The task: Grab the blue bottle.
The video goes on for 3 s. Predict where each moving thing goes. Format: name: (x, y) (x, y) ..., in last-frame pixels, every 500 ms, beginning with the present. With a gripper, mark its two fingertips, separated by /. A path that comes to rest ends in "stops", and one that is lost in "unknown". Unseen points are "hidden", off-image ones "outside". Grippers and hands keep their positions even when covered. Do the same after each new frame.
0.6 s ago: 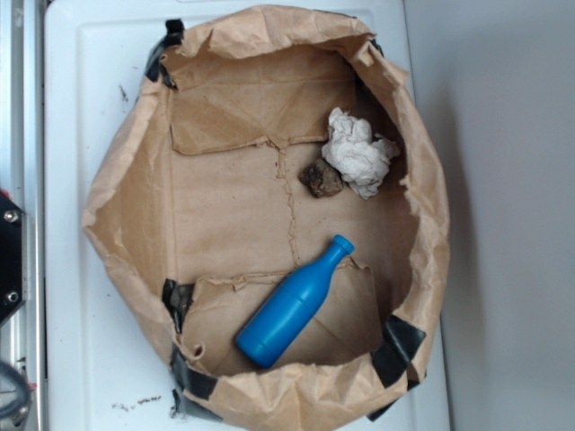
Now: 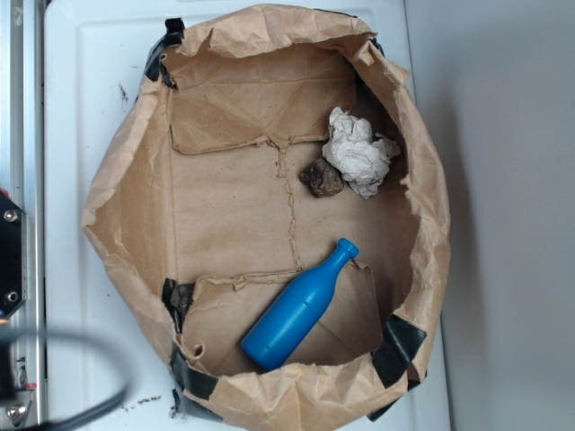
blue plastic bottle: (295, 310) (295, 310) (295, 310) (290, 309) (283, 299) (267, 273) (244, 251)
black robot gripper: outside (310, 310)/(262, 251) (304, 296)/(266, 246) (309, 310)/(274, 272) (307, 312)/(274, 278) (286, 294)/(256, 251) (261, 275)/(233, 228)

